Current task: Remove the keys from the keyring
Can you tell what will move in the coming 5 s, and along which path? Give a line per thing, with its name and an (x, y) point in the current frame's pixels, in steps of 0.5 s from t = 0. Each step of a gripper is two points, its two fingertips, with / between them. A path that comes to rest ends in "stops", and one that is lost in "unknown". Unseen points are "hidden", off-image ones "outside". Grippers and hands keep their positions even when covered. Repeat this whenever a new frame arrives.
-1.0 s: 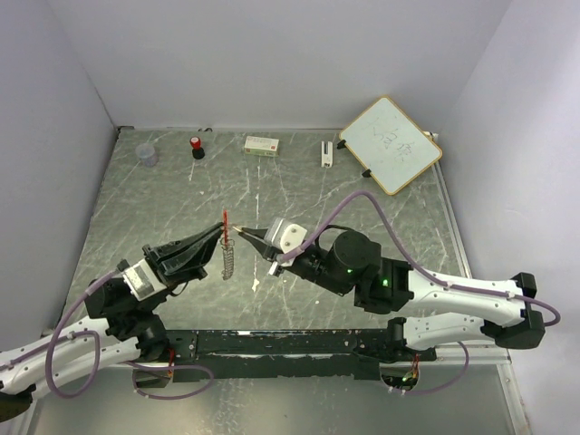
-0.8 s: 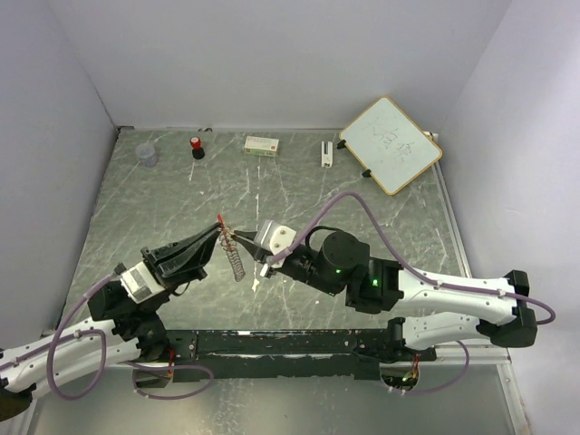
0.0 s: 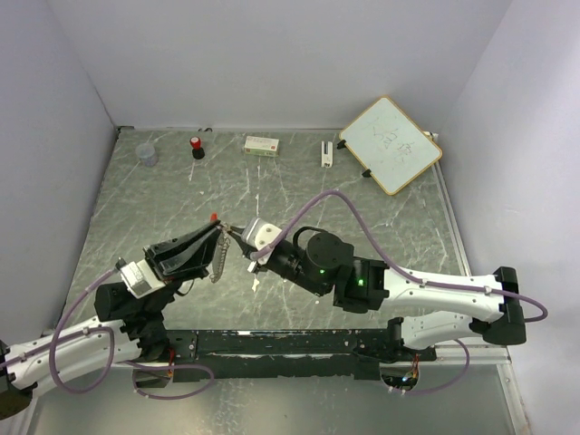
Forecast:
metal keyring with red handle: (219, 248) (246, 245) (244, 248) (243, 246) (246, 247) (247, 248) (248, 250) (247, 253) (243, 254) (235, 249) (230, 241)
small key with yellow cap: (227, 227) (247, 221) (251, 219) (249, 223) (249, 224) (249, 223) (248, 224) (246, 226) (243, 227) (241, 229) (246, 227)
robot's left gripper: (218, 222)/(219, 224) (203, 214)/(207, 218) (215, 207)/(226, 218) (233, 213)/(243, 225) (237, 216)/(245, 227) (243, 219)/(249, 227) (249, 224)/(249, 224) (235, 222)/(235, 222) (234, 222)/(234, 222) (233, 224)/(233, 224) (225, 223)/(225, 223)
robot's right gripper: (228, 229)/(229, 227) (250, 223)/(252, 221) (253, 220)/(254, 218) (251, 226)/(253, 224) (252, 226)/(253, 224) (250, 226)/(251, 224) (250, 226)/(251, 224) (249, 227)/(250, 225) (248, 231)/(249, 230) stops

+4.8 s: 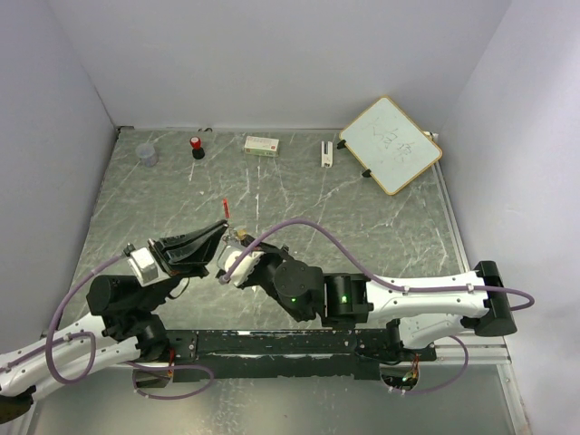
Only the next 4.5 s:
metal keyring with red handle: (227, 237) (236, 250) (262, 240) hidden (255, 225) (255, 229) (256, 235) stops
small key with yellow cap: (240, 233) (259, 215) hidden hidden (301, 198) (300, 218) (298, 218) stops
robot's left gripper: (227, 222)/(227, 222) (230, 222)/(230, 222) (247, 206)/(247, 206) (249, 196)/(249, 196) (247, 199)/(247, 199) (248, 209)/(248, 209) (252, 211)/(254, 211) (242, 199)/(264, 210) (221, 195)/(246, 205) (182, 201)/(212, 206)
robot's right gripper: (242, 237)/(243, 235) (261, 216)/(262, 215) (306, 165)/(307, 164) (307, 176)/(308, 175) (301, 197)/(302, 197) (299, 213)/(300, 212) (297, 217)/(301, 216) (298, 212)/(306, 209) (318, 189)/(350, 187) (360, 184)/(394, 194)

